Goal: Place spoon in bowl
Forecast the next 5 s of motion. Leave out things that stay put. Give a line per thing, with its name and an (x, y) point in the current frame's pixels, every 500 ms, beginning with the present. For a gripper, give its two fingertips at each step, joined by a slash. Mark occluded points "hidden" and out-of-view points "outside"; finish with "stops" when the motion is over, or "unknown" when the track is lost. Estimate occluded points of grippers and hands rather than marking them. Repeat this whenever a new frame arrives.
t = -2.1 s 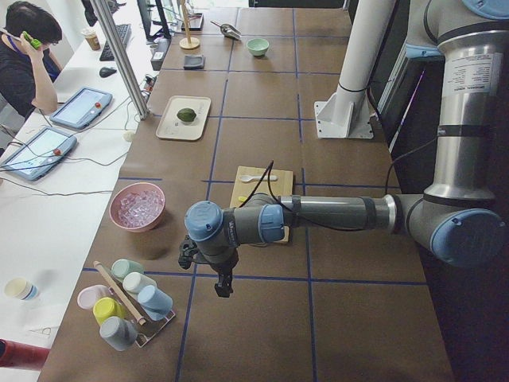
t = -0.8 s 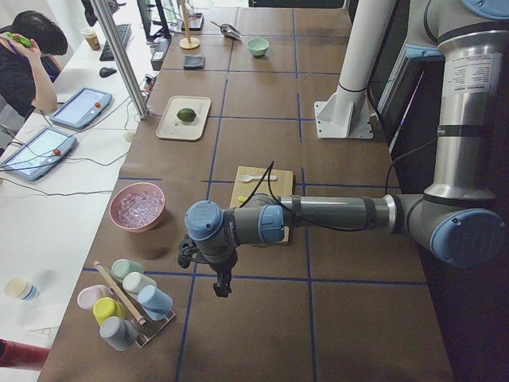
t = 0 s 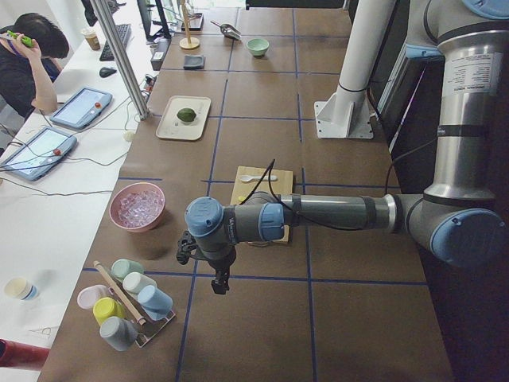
green bowl: (258, 47) (258, 47) (258, 47) (258, 47) (256, 46) (254, 50) (253, 72) (253, 95) (253, 109) stops
robot's left gripper: (226, 288)/(233, 260) (225, 287)/(232, 259) (225, 287)/(232, 258) (225, 287)/(232, 258) (225, 287)/(232, 259) (224, 287)/(231, 258) (225, 288)/(232, 259) (225, 289)/(232, 260) (225, 289)/(232, 260) (225, 289)/(232, 260) (219, 276)/(227, 248)
robot's right gripper: (248, 10)/(248, 5) (254, 28)/(255, 23) (259, 42)/(260, 35) (261, 46)/(261, 41) (259, 43)/(259, 42) (252, 44)/(252, 44) (251, 69)/(251, 69) (257, 96)/(257, 96) (256, 104)/(256, 104) (256, 105)/(257, 102) (251, 95)/(255, 88)

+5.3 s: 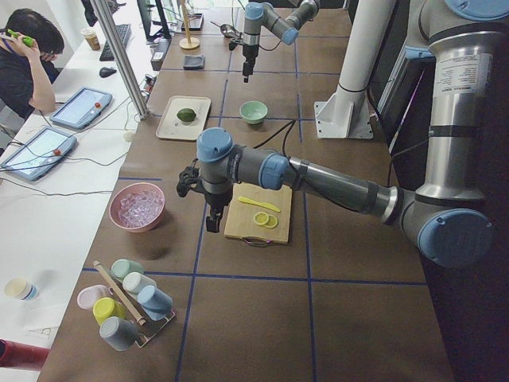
white spoon: hidden hidden (257, 178) (257, 179) (257, 179) (257, 180) (259, 175) (261, 162) (261, 130) (258, 108) (259, 107)
robot's left gripper: (217, 231)/(226, 207) (243, 174)/(245, 155) (254, 172)/(254, 155) (257, 183)/(257, 167) (261, 185)/(260, 171) (262, 186)/(262, 176) (263, 183)/(262, 178) (269, 169)/(269, 166) (267, 134)/(267, 132) (262, 109)/(262, 107) (264, 105)/(263, 102)
robot's right gripper: (247, 82)/(251, 75) (242, 59)/(242, 50) (241, 36)/(239, 28) (244, 24)/(241, 17) stops

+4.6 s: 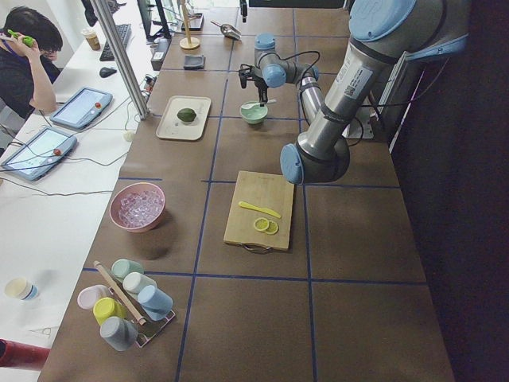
robot's left gripper: (263, 107)/(262, 105) (264, 105)/(263, 102) (266, 106)/(265, 97) (261, 113)/(259, 98) (241, 139)/(246, 124) (227, 185)/(236, 165) (233, 234)/(243, 210) (233, 259)/(241, 231) (228, 282)/(237, 253) (226, 294)/(236, 264) (225, 292)/(234, 263)
robot's right gripper: (245, 22)/(243, 15) (244, 21)/(243, 14) (244, 20)/(242, 13) (246, 18)/(244, 11) (249, 9)/(247, 3) (251, 4)/outside outside stops

